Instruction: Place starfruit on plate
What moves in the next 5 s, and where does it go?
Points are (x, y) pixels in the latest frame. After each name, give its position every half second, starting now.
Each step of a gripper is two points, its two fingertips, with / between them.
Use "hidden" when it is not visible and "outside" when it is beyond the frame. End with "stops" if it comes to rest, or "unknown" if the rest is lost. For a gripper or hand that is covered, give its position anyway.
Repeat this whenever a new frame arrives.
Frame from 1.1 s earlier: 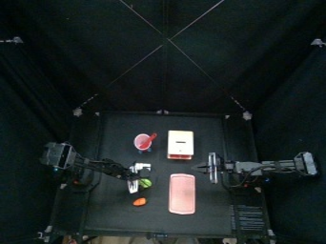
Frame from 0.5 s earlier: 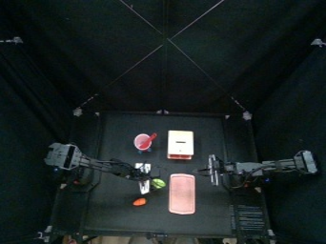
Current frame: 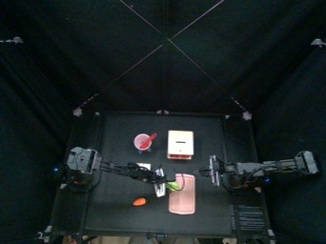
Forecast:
green starfruit: (173, 186) (174, 186) (171, 182) (168, 173) (173, 180) (175, 185) (176, 189) (177, 191) stops
robot's left gripper: (172, 183)/(172, 194) (174, 184)/(176, 194) (168, 181)/(173, 188) (165, 170)/(172, 178) (168, 176)/(177, 181) (169, 188)/(179, 189) (171, 191)/(181, 192) (171, 191)/(182, 193) (173, 193)/(184, 195) (174, 196)/(185, 198) (176, 196)/(187, 198)
robot's right gripper: (196, 173)/(196, 173) (196, 173)/(196, 173) (198, 174)/(198, 174) (199, 174)/(199, 174) (202, 177)/(202, 177) stops

